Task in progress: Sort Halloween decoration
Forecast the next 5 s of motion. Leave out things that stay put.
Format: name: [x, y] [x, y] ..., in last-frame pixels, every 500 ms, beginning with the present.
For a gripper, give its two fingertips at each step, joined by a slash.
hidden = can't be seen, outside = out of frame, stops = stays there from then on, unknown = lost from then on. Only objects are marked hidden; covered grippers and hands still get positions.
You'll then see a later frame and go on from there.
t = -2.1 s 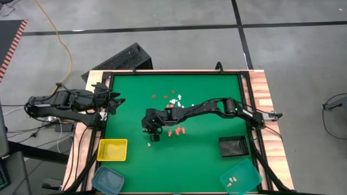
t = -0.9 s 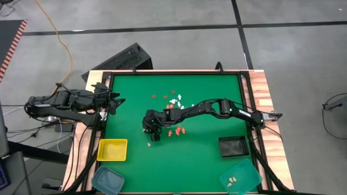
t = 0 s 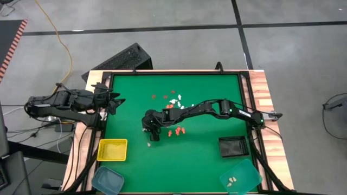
small beige ghost figure: [144, 129] [146, 130] [155, 118] hidden hidden hidden hidden hidden [233, 171] stops
robot's right gripper: [146, 130]/[146, 129] [147, 131]/[147, 130] [167, 127]/[167, 126] [202, 127]/[202, 126] [238, 158]/[239, 157] [244, 177]/[245, 176] [240, 178]/[240, 177] [240, 179]/[243, 175] [229, 179]/[232, 174] [191, 149]/[193, 145] [165, 140]/[167, 136]

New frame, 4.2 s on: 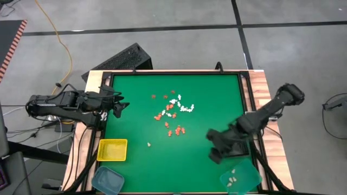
small beige ghost figure: [149, 145] hidden hidden hidden hidden hidden hidden [155, 136] stops
robot's left gripper: [125, 98]/[129, 103] [124, 98]/[129, 104] [120, 97]/[124, 103] [120, 100]/[123, 105] [120, 101]/[123, 107] [120, 100]/[123, 106] [120, 99]/[123, 105] [119, 98]/[123, 104] [119, 98]/[123, 103] [118, 95]/[122, 100] [117, 95]/[122, 99]
robot's right gripper: [209, 158]/[211, 155] [178, 144]/[179, 141] [157, 142]/[158, 138] [144, 146]/[146, 142] [148, 143]/[151, 140] [148, 143]/[150, 139] [148, 142]/[149, 138] [155, 134]/[156, 130] [166, 131]/[167, 129] [157, 133]/[158, 130] [153, 138]/[155, 130]

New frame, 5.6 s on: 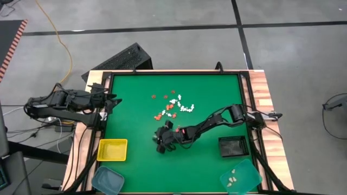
small beige ghost figure: [155, 136] [155, 136] [154, 131] hidden hidden hidden hidden hidden hidden [244, 173] [244, 173]
robot's right gripper: [153, 139]/[155, 133] [156, 137]/[158, 134] [152, 135]/[152, 134] [173, 132]/[174, 130] [224, 161]/[225, 160] [243, 180]/[244, 179] [239, 183]/[240, 182] [240, 179]/[241, 176] [236, 186]/[240, 178] [211, 146]/[212, 139] [197, 98]/[203, 94]

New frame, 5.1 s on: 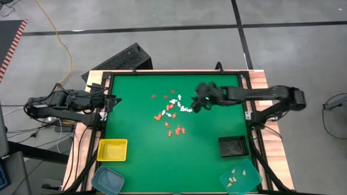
robot's right gripper: [190, 98]/[194, 93] [174, 92]/[179, 88] [169, 92]/[173, 88] [171, 93]/[176, 89] [173, 96]/[176, 94] [174, 97]/[175, 97] [170, 92]/[173, 89] [169, 91]/[175, 87] [171, 93]/[177, 89] [175, 93]/[177, 91] [175, 95]/[176, 94]

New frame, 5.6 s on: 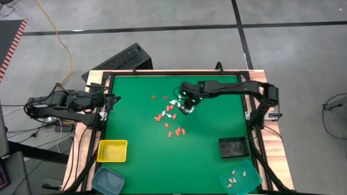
robot's right gripper: [186, 107]/[187, 105] [227, 131]/[229, 129] [237, 149]/[239, 147] [230, 150]/[232, 148] [230, 150]/[234, 145] [225, 152]/[228, 146] [192, 127]/[196, 121] [184, 113]/[186, 108] [165, 102]/[167, 97] [162, 95]/[166, 91] [165, 97]/[169, 93]

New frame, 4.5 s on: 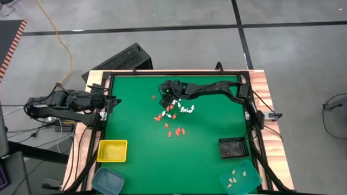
robot's right gripper: [162, 95]/[166, 91] [165, 97]/[169, 93] [166, 100]/[169, 97] [168, 100]/[168, 100] [164, 96]/[166, 94] [164, 95]/[169, 91] [162, 96]/[167, 93] [165, 99]/[167, 97] [165, 98]/[167, 96] [166, 104]/[170, 98] [167, 106]/[171, 100]

